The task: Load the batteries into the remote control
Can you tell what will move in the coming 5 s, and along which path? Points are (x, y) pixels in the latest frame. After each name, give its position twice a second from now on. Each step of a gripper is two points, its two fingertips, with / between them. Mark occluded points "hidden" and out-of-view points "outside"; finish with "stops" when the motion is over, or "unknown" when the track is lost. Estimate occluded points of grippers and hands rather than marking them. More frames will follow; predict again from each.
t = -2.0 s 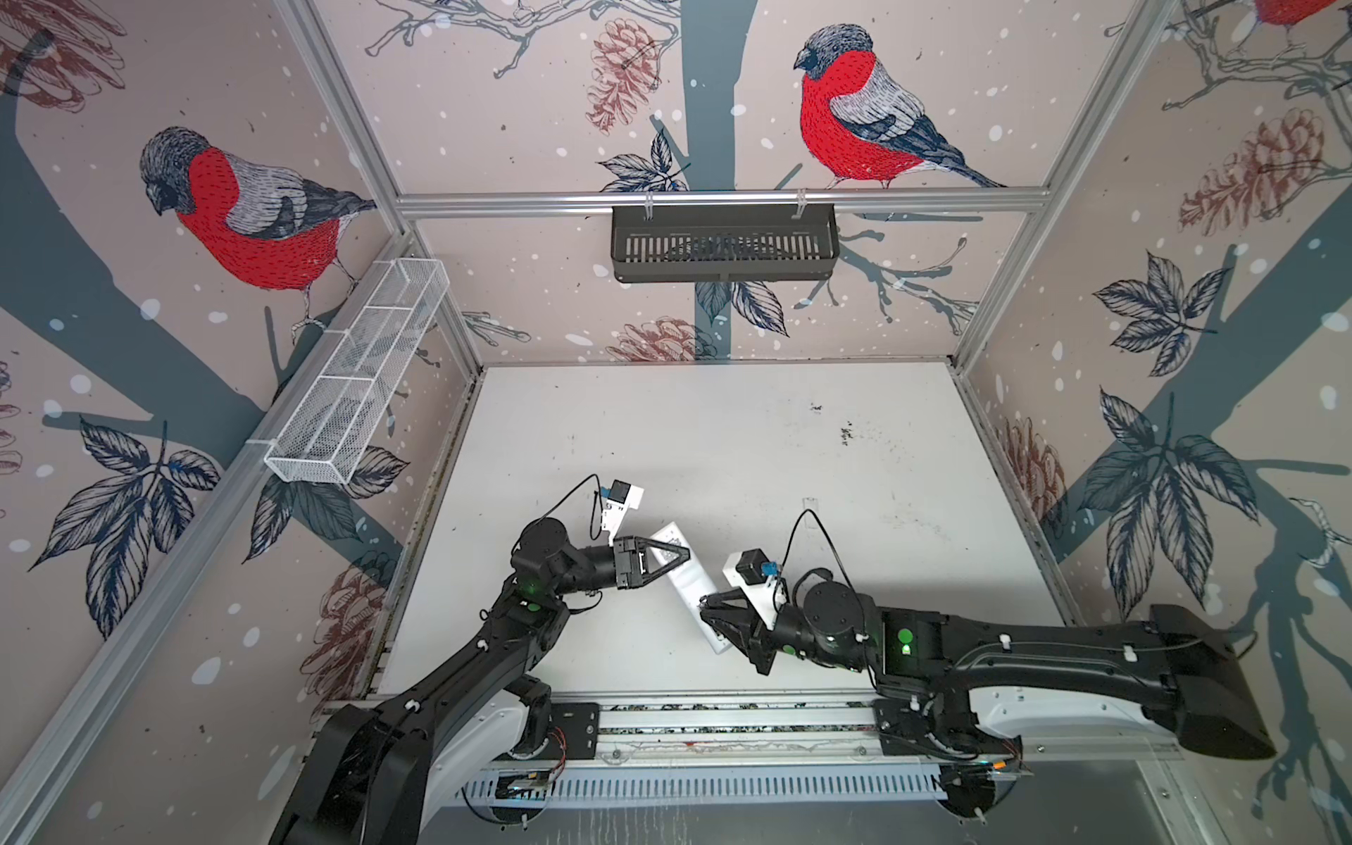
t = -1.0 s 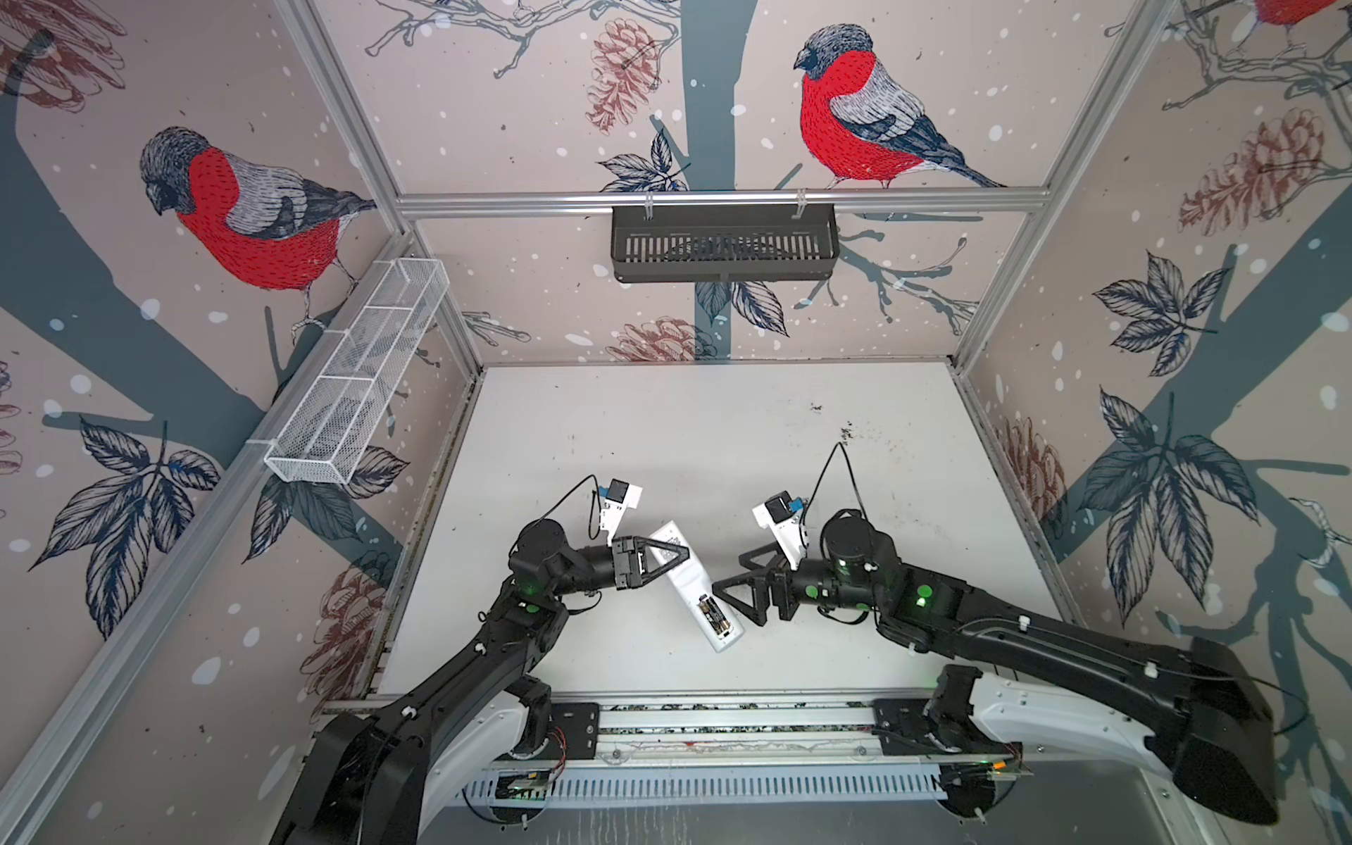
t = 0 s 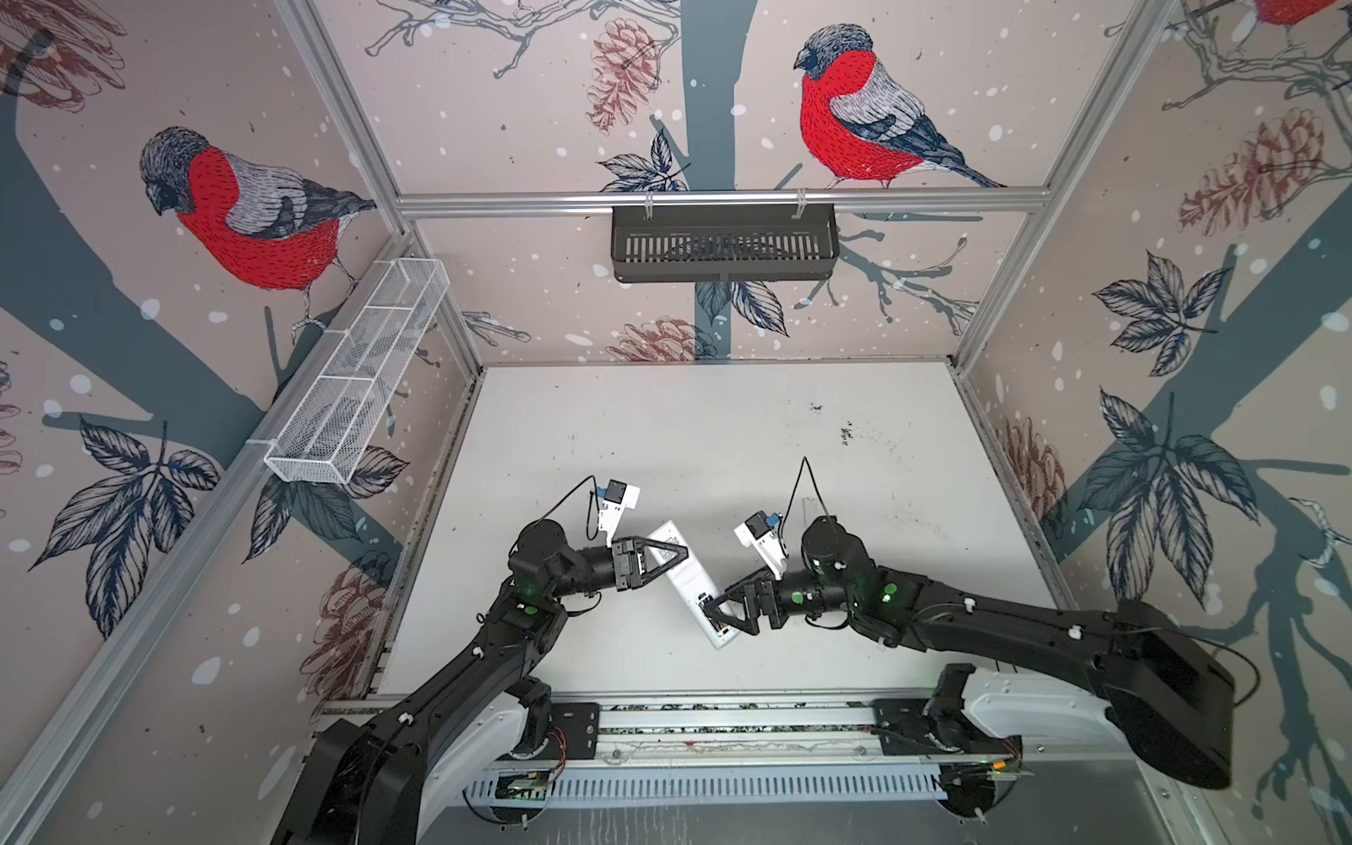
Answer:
white remote control: (693, 585) (689, 589) (682, 584) (670, 565) (665, 557) (665, 556) (665, 558) (669, 558) (679, 559) stops
small black battery: (710, 613) (703, 619) (697, 611) (687, 589) (682, 580) (682, 580) (682, 581) (687, 581) (699, 582) (708, 583) hidden
robot's left gripper: (685, 552)/(687, 552) (685, 557)/(686, 557) (682, 549)/(685, 549) (658, 536)/(663, 536) (655, 529)/(661, 528) (654, 531)/(660, 531) (653, 531)/(659, 531) (653, 533)/(660, 533) (667, 535)/(671, 534) (673, 527)/(675, 526) (666, 522)/(668, 520)
robot's right gripper: (707, 609)/(727, 593) (699, 620)/(722, 600) (708, 607)/(735, 586) (785, 530)/(829, 531) (806, 522)/(852, 521) (803, 521)/(844, 520) (795, 505)/(813, 504) (784, 514)/(796, 512) (723, 531)/(735, 524) (697, 559)/(709, 548) (691, 560)/(703, 549)

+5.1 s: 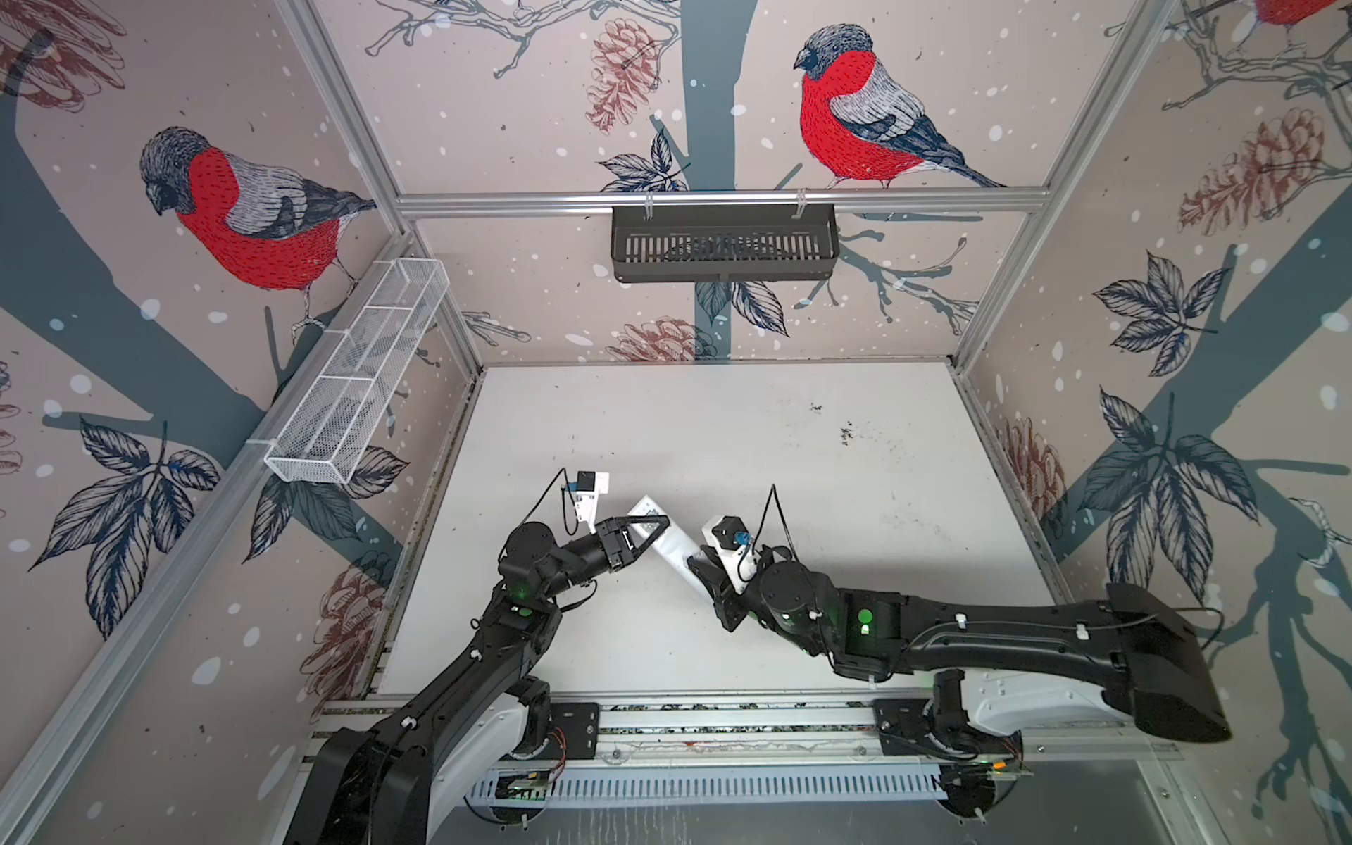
white remote control: (680, 549) (680, 551) (680, 553) (687, 558) (686, 553) (689, 555) (684, 563) (674, 563) (668, 564) (658, 567) (659, 572)
robot's right gripper: (689, 562)/(701, 550) (681, 568)/(694, 555) (690, 567)/(729, 524) (713, 577)/(747, 540) (712, 586)/(745, 549) (713, 580)/(749, 545) (716, 587)/(748, 550) (694, 606)/(725, 570) (691, 602)/(720, 571) (702, 591)/(734, 565) (753, 605)/(779, 591)

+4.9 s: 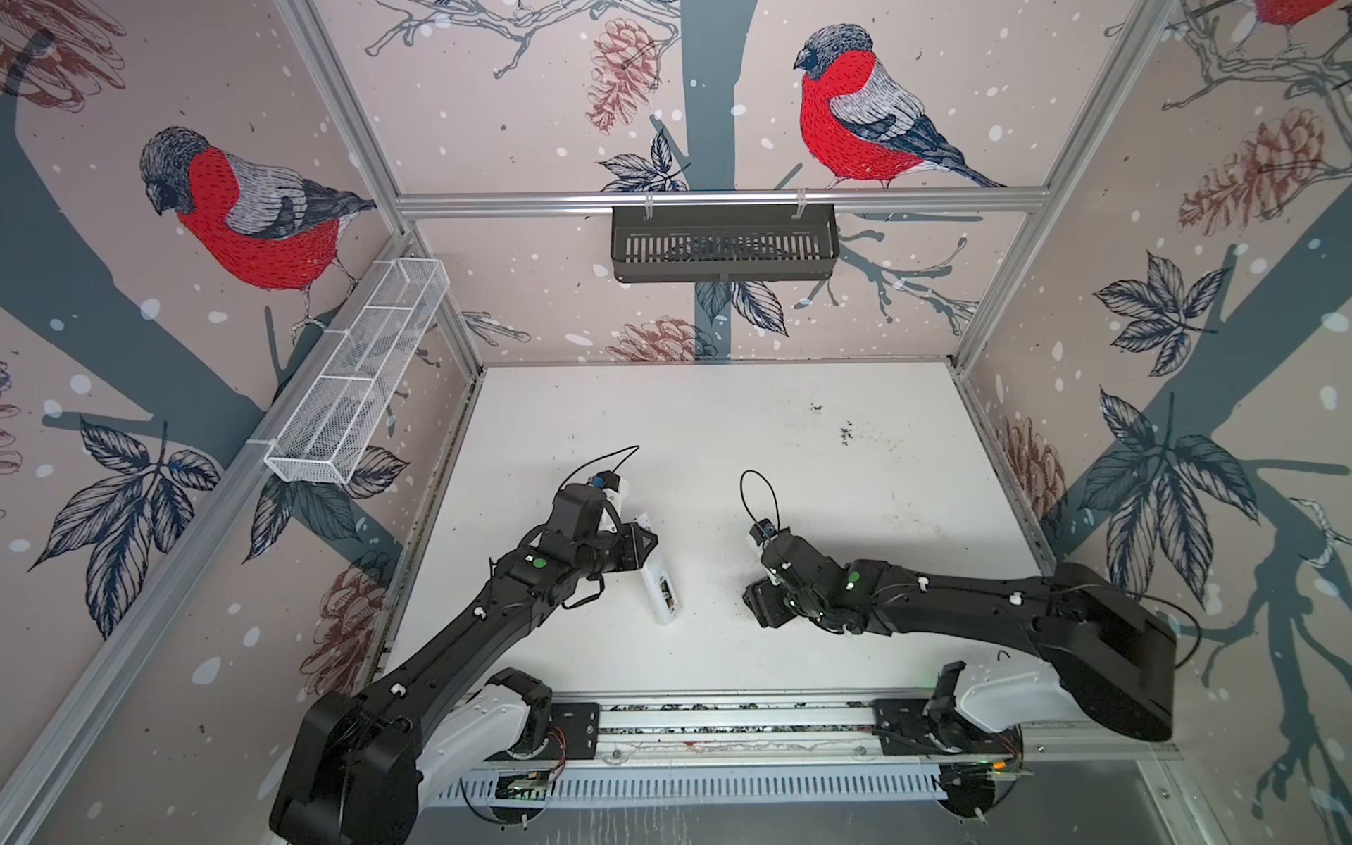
white battery cover: hidden hidden hidden (756, 600) (750, 590) (748, 576) (746, 571) hidden hidden hidden hidden
robot's left gripper: (648, 540)/(657, 539) (669, 551)/(676, 549) (645, 563)/(670, 553) (638, 553)/(675, 541) (694, 571)/(725, 571) (730, 565)/(744, 565) (742, 561)/(743, 561) (736, 525)/(738, 526) (731, 517)/(734, 517) (742, 529)/(745, 531) (743, 529)/(778, 548)
robot's right gripper: (745, 599)/(774, 583) (761, 620)/(780, 610) (763, 618)/(775, 611) (762, 614)/(769, 610) (759, 600)/(765, 596) (753, 587)/(759, 583) (751, 588)/(762, 580) (782, 567)/(826, 558) (826, 551)/(874, 559) (874, 529)/(920, 554) (872, 528)/(921, 553)

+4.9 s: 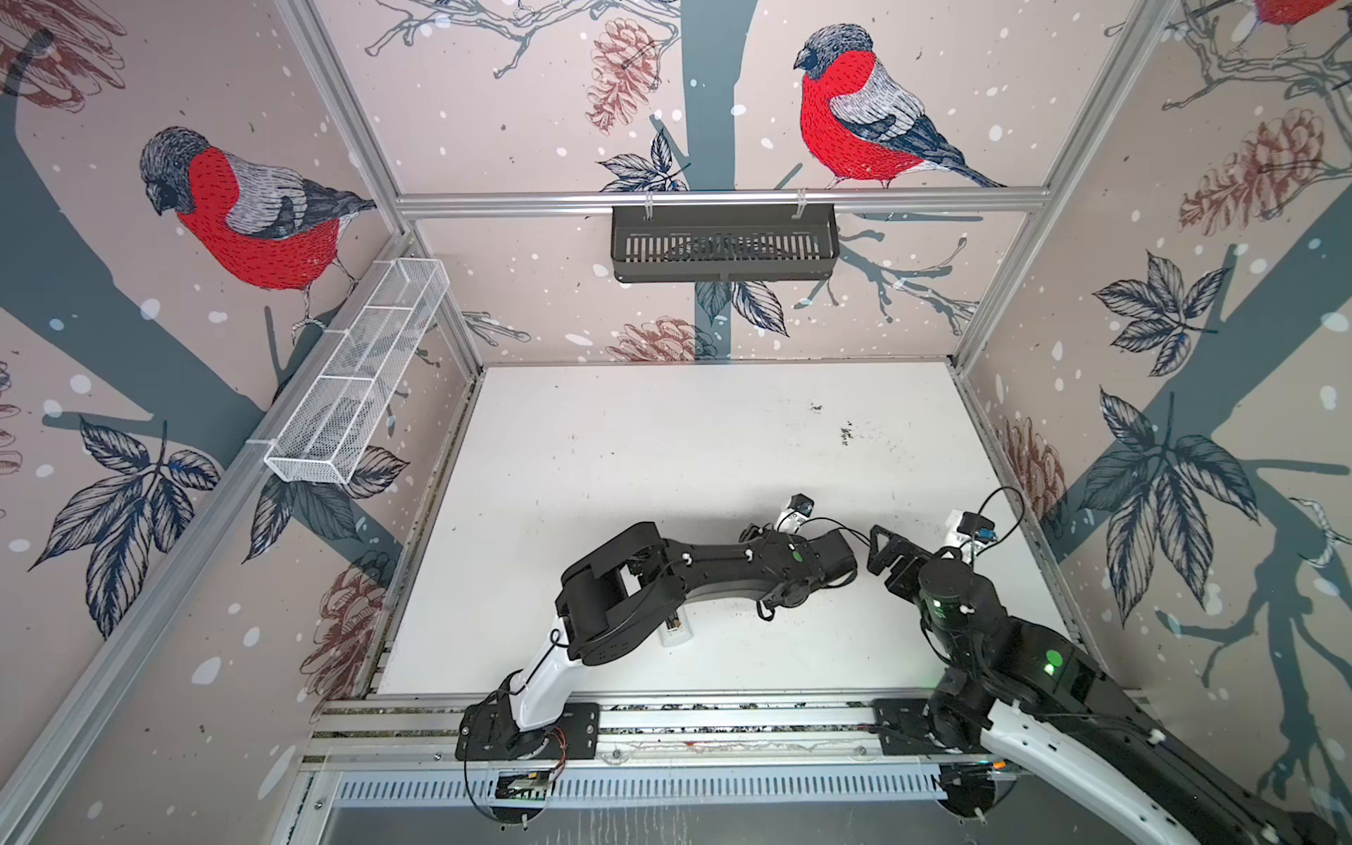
robot's left gripper: (744, 533)/(772, 549) (683, 517)/(737, 532) (623, 558)/(673, 554) (631, 594)/(674, 581) (644, 610)/(682, 595) (651, 611)/(686, 596) (668, 615)/(703, 602) (632, 581)/(670, 563) (604, 574)/(646, 556) stops
robot's right gripper: (874, 529)/(921, 554) (843, 528)/(894, 543) (750, 550)/(792, 537) (717, 570)/(752, 545) (720, 567)/(745, 549) (726, 552)/(740, 542) (734, 556)/(745, 548) (706, 572)/(716, 561) (677, 594)/(684, 582) stops

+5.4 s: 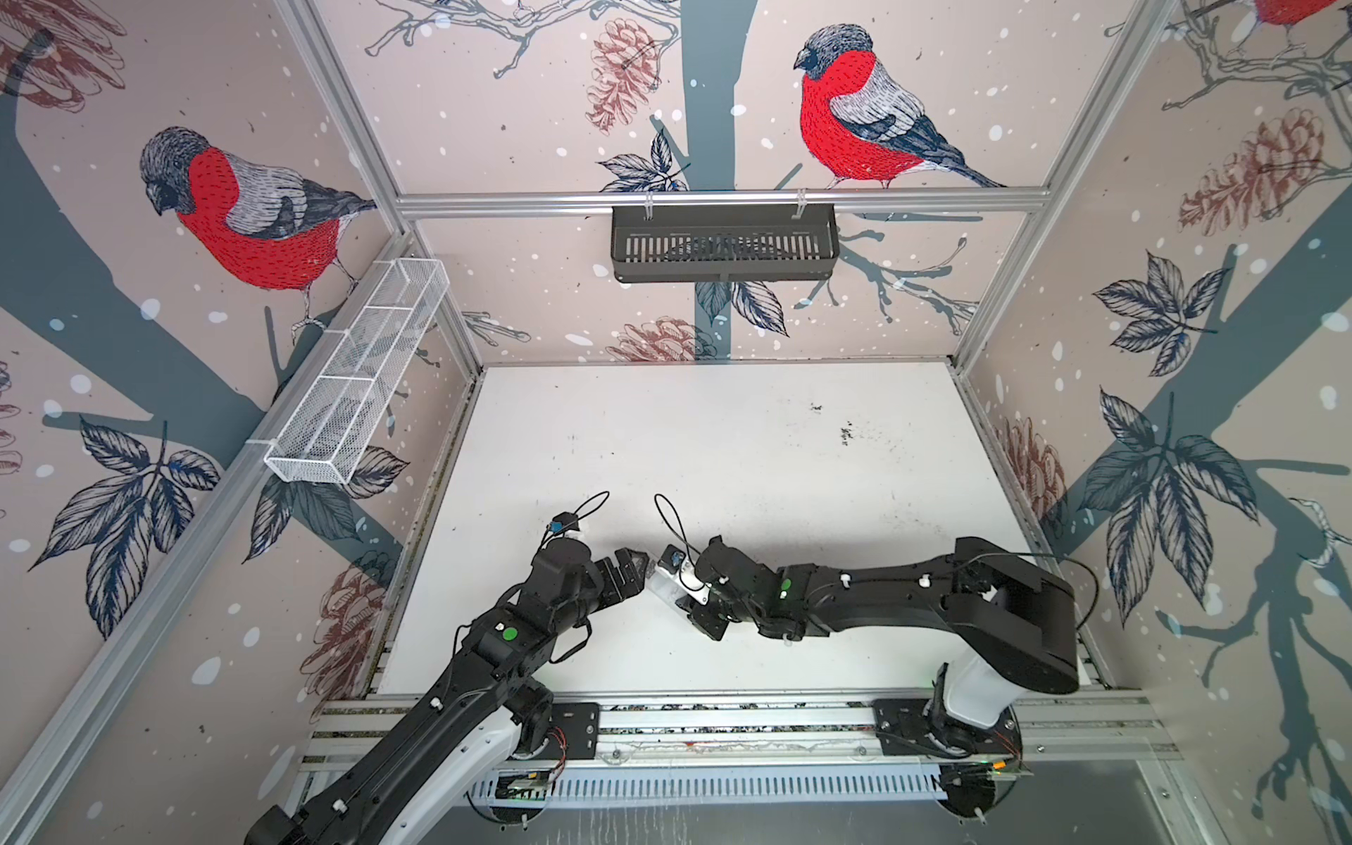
robot's left gripper: (603, 574)/(646, 557) (602, 574)/(645, 556) (603, 574)/(645, 556) (603, 572)/(646, 554) (633, 575)/(664, 565) (659, 575)/(672, 572) (676, 580)/(687, 578) (680, 583)/(691, 581) (678, 582)/(691, 580) (678, 587)/(696, 585) (623, 549)/(663, 538)
robot's right gripper: (678, 605)/(685, 591) (679, 610)/(689, 592) (679, 606)/(692, 583) (685, 605)/(690, 596) (690, 606)/(695, 597) (701, 603)/(707, 593) (729, 567)/(740, 555) (746, 566)/(758, 555) (747, 568)/(759, 557) (737, 580)/(748, 567) (695, 605)/(705, 592)

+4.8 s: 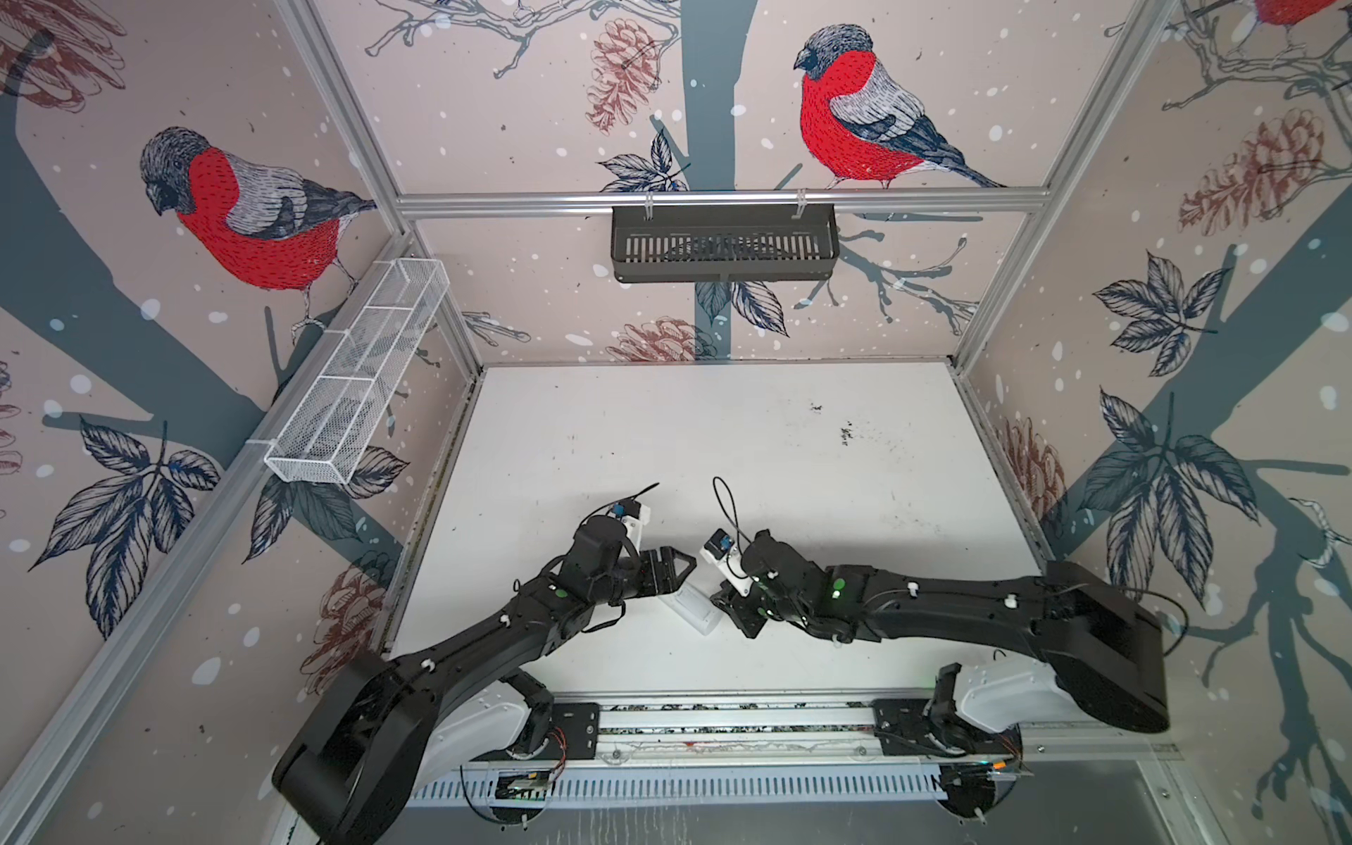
white remote control: (680, 596) (678, 596) (675, 596) (682, 570) (698, 532) (713, 540) (714, 543) (709, 530) (698, 511) (693, 522) (689, 530)
white battery cover: (695, 608) (693, 608) hidden hidden (716, 551) (734, 561) (735, 564) (735, 564) hidden hidden hidden
robot's left gripper: (663, 567)/(694, 562) (598, 550)/(640, 534) (586, 553)/(629, 534) (596, 544)/(638, 530) (657, 520)/(686, 530) (712, 506)/(721, 541) (720, 510)/(723, 532) (723, 503)/(729, 522) (688, 486)/(709, 491) (676, 504)/(701, 504) (684, 506)/(708, 505)
robot's right gripper: (711, 601)/(721, 588) (684, 604)/(694, 592) (686, 625)/(713, 590) (682, 609)/(700, 589) (709, 554)/(723, 539) (731, 573)/(731, 552) (732, 575)/(730, 554) (733, 579)/(733, 549) (764, 559)/(795, 532) (821, 514)/(877, 506) (880, 482)/(937, 486)

